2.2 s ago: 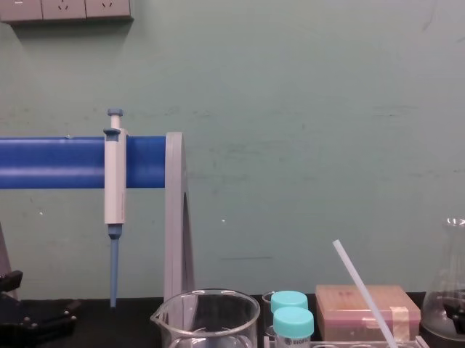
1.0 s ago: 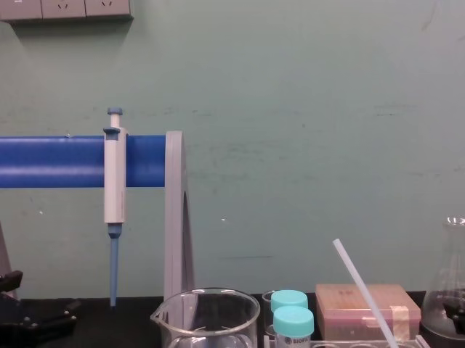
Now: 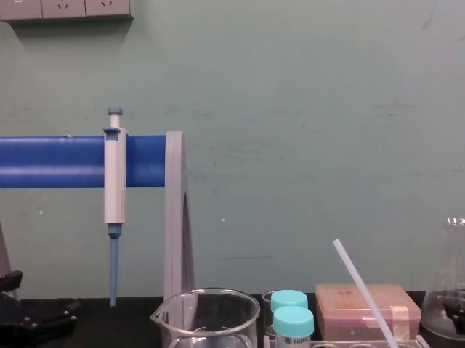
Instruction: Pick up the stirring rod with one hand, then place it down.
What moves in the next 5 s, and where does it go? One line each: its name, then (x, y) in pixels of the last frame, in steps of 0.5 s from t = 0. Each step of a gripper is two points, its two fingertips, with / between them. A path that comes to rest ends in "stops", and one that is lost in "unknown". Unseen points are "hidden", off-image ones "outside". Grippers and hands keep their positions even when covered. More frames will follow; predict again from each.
translucent white stirring rod: (390, 339) (390, 339) (390, 339) (390, 339) (390, 339) (390, 339) (390, 339) (390, 339) (390, 339) (391, 337) (395, 322)
right gripper: (445, 308)/(464, 286) (445, 297)/(464, 276) (447, 250)/(464, 235) (426, 242)/(448, 229) (386, 270)/(417, 252) (347, 295)/(380, 273) (330, 297)/(367, 274) (330, 298)/(365, 277) (335, 294)/(360, 279) (344, 289)/(355, 281) (354, 271)/(360, 267)

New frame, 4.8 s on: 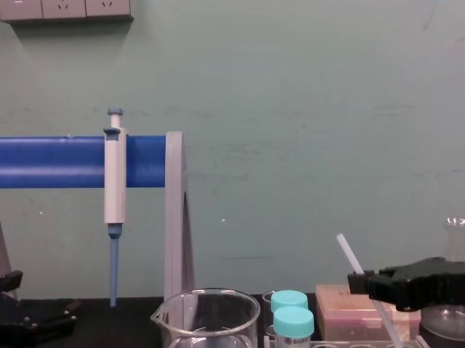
translucent white stirring rod: (393, 334) (398, 305) (406, 251) (417, 180) (424, 125) (419, 132) (417, 136) (416, 139) (416, 140) stops
right gripper: (349, 284)/(355, 281) (361, 251)/(367, 247) (376, 196)/(383, 193) (394, 126)/(401, 124) (407, 71)/(415, 70) (402, 78)/(410, 76) (400, 83)/(407, 81) (399, 85)/(406, 84) stops

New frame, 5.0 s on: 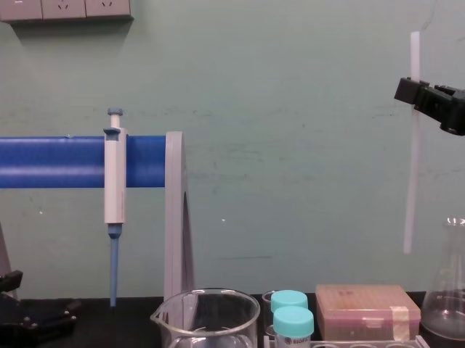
translucent white stirring rod: (415, 143) (414, 144) (411, 146) (415, 166) (418, 211) (416, 249) (411, 276) (401, 304) (405, 328) (410, 333) (409, 337)
right gripper: (397, 88)/(405, 87) (397, 90)/(404, 88) (393, 91)/(400, 90) (396, 107)/(403, 105) (398, 150)/(405, 147) (394, 187)/(401, 184) (388, 213)/(395, 209) (377, 241)/(384, 236) (380, 265)/(386, 261) (380, 273)/(386, 268) (385, 271)/(399, 265)

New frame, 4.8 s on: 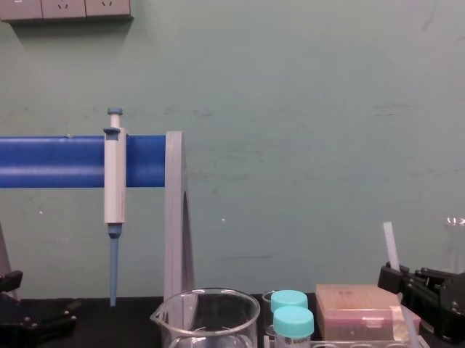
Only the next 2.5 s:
translucent white stirring rod: (413, 336) (403, 338) (394, 339) (390, 339) stops
right gripper: (380, 277)/(386, 273) (394, 262)/(418, 253) (407, 247)/(449, 234) (417, 252)/(463, 237) (425, 269)/(464, 254) (433, 287)/(464, 272)

